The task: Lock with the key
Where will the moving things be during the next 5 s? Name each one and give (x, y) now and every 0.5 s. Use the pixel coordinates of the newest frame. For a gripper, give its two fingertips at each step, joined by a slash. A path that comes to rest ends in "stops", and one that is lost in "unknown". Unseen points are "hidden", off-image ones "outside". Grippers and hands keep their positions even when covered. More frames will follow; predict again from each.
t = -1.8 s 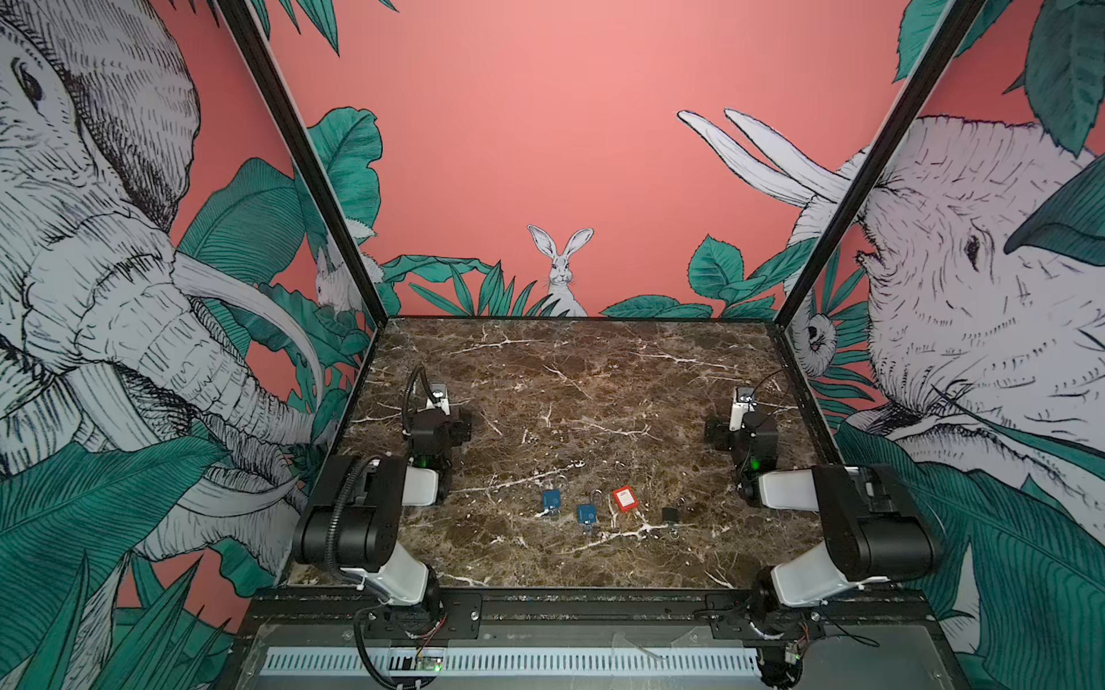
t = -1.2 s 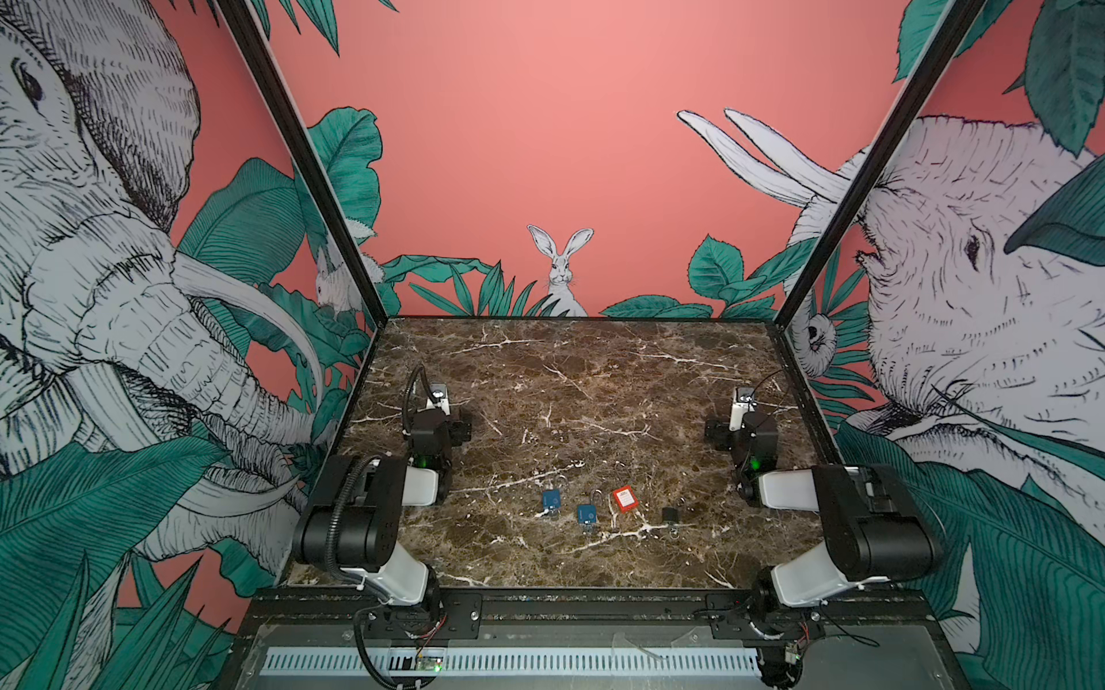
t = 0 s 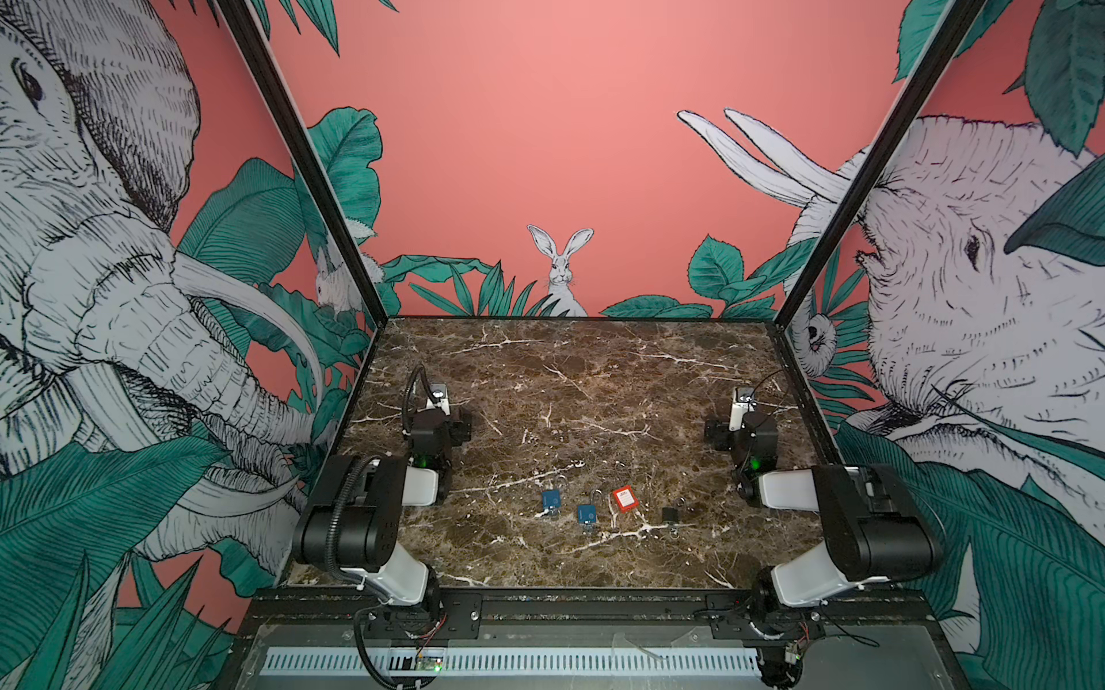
left gripper: (468, 416)/(468, 433) (493, 413)/(493, 435) (515, 416)/(515, 442) (526, 436)/(526, 462) (534, 435)/(532, 459) (543, 436)/(541, 457) (547, 436)/(546, 457) (549, 436)/(548, 457) (553, 435)/(552, 456) (565, 431)/(564, 448) (577, 426)/(577, 441)
right gripper: (708, 423)/(708, 442) (702, 427)/(701, 451) (692, 442)/(690, 470) (668, 484)/(666, 514) (666, 488)/(665, 516) (663, 496)/(663, 519) (658, 502)/(658, 523) (659, 506)/(658, 522) (654, 503)/(653, 515) (628, 481)/(628, 491) (601, 459)/(604, 468)

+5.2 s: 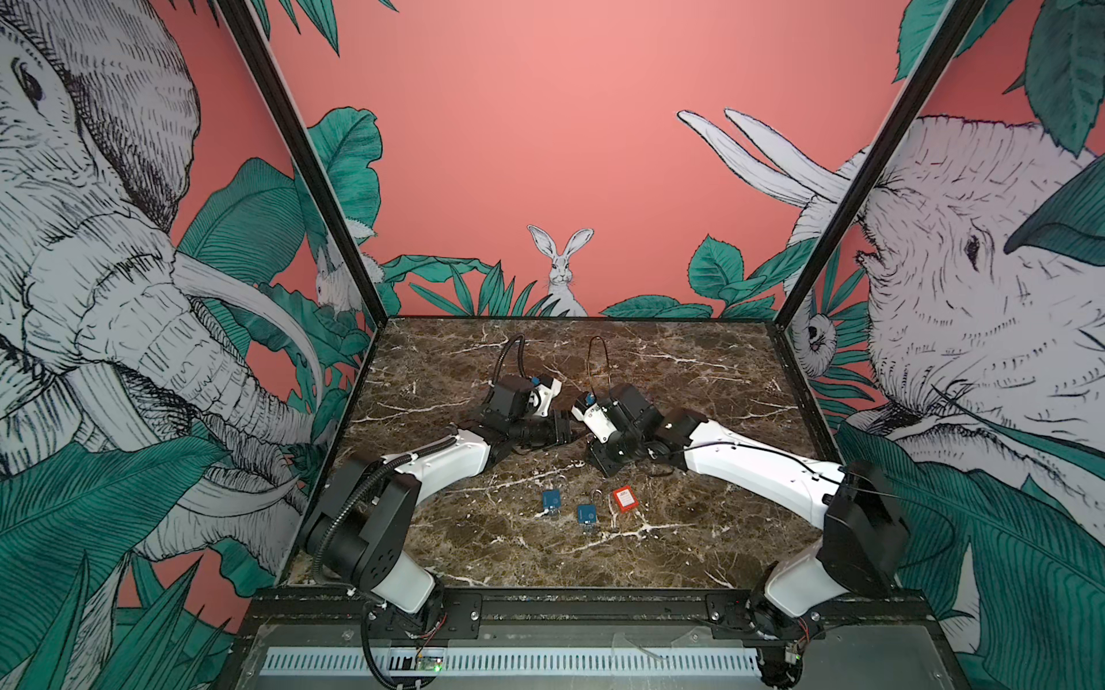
small black padlock: hidden hidden hidden (585, 414) (584, 408) (582, 397) (582, 395) (582, 395) (601, 395) (603, 414) (600, 410)
left gripper: (582, 424)/(582, 438) (584, 428)/(584, 438) (582, 428)/(582, 436) (583, 416)/(581, 422) (582, 402)/(579, 408) (581, 390)/(577, 397) (580, 387)/(578, 394) (580, 386)/(578, 393) (578, 374)/(577, 381) (585, 386)/(584, 393) (597, 387)/(595, 392)
right gripper: (591, 450)/(594, 459) (584, 445)/(587, 454) (579, 441)/(585, 455) (604, 422)/(616, 445) (610, 405)/(622, 427) (591, 397)/(597, 407) (587, 395)/(589, 403) (585, 397)/(587, 402) (599, 392)/(599, 398) (601, 411)/(601, 417) (597, 406)/(599, 412)

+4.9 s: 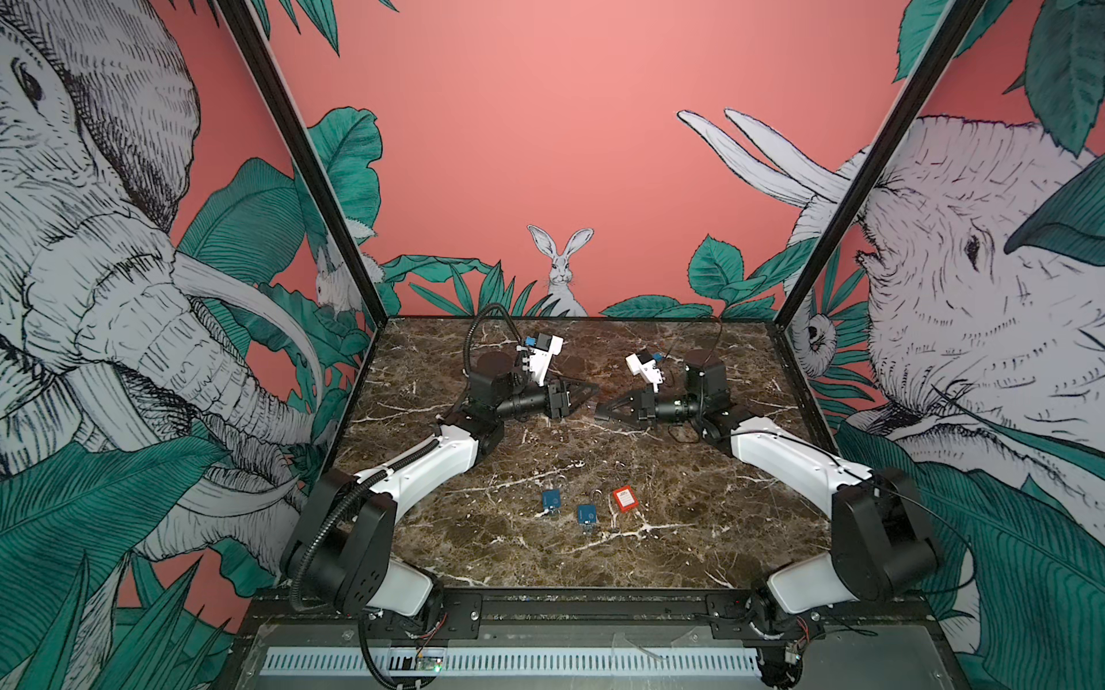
small black padlock: (601, 411) (597, 407) (594, 404) (596, 400) (599, 399) (603, 399) (605, 398) (606, 398) (608, 396) (608, 388) (605, 381)
right gripper: (597, 407)/(599, 412) (596, 404)/(597, 409) (594, 400)/(596, 407) (597, 398)/(597, 404) (601, 398)/(601, 403) (605, 397)/(605, 402) (607, 396)/(607, 402) (609, 395)/(609, 402) (611, 394)/(611, 400) (610, 387)/(610, 393) (607, 379)/(607, 385)

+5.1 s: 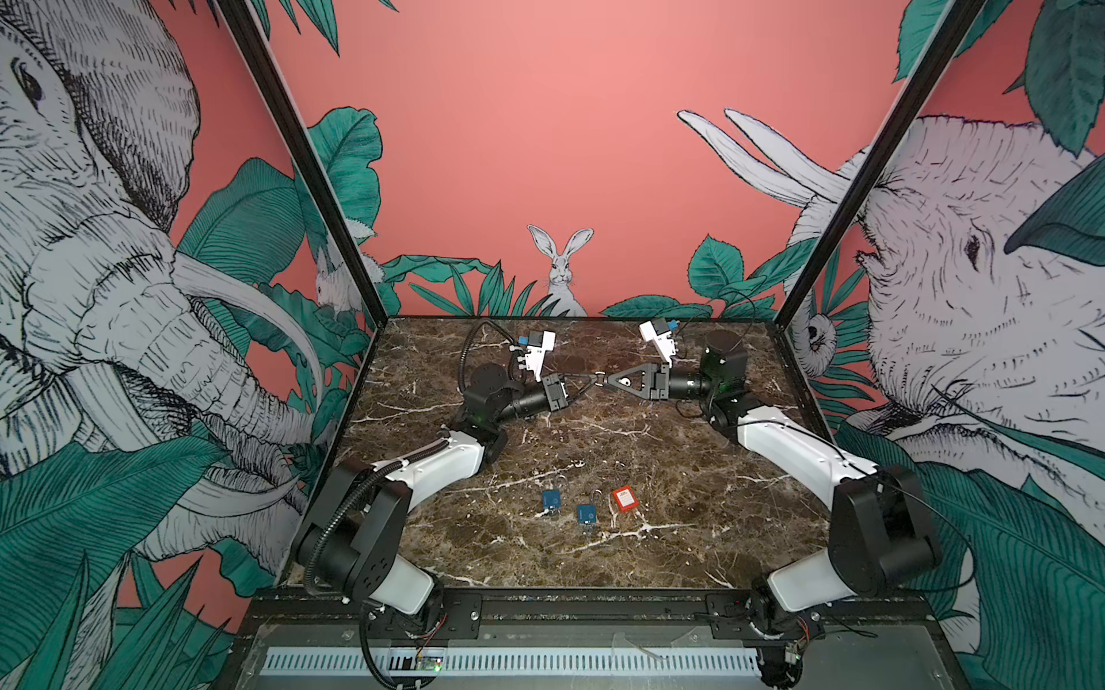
small black padlock: (604, 379) (600, 400) (599, 401) (599, 398) (601, 395) stops
right gripper: (606, 378)/(606, 383) (602, 396)/(602, 403) (602, 398)/(602, 405) (603, 395)/(603, 402) (604, 393)/(604, 400) stops

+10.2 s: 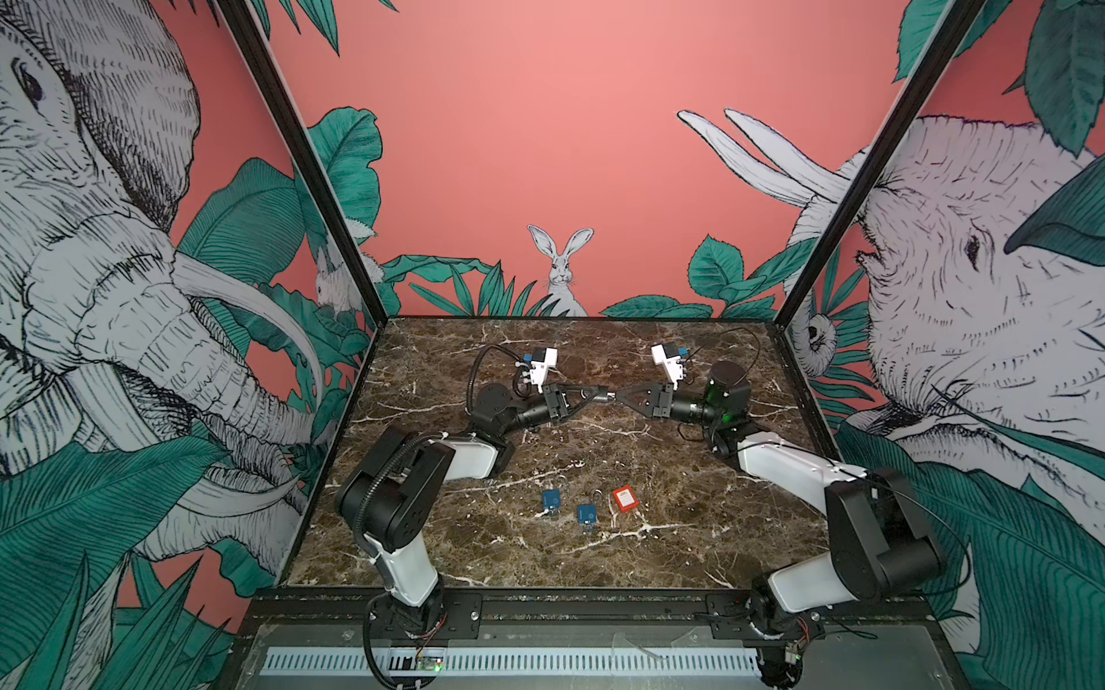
small black padlock: (601, 393) (601, 400) (603, 416) (634, 428) (652, 436) (661, 449) (666, 460) (666, 461) (666, 461) hidden hidden
left gripper: (597, 390)/(597, 395) (601, 397)/(601, 402) (604, 412)/(601, 417) (635, 424)/(631, 430) (654, 431)/(650, 436) (664, 444)/(659, 449) (669, 456)/(663, 460) (672, 448)/(664, 453) (663, 430)/(654, 437) (631, 428)/(622, 441) (603, 433)/(593, 451)
right gripper: (616, 395)/(616, 400) (647, 400)/(647, 405) (673, 436)/(673, 442) (683, 455)/(683, 460) (685, 458)/(685, 463) (691, 460)/(691, 465) (694, 461)/(694, 466) (693, 460)/(693, 466) (688, 453)/(689, 460) (664, 462)/(667, 474) (638, 480)/(642, 498)

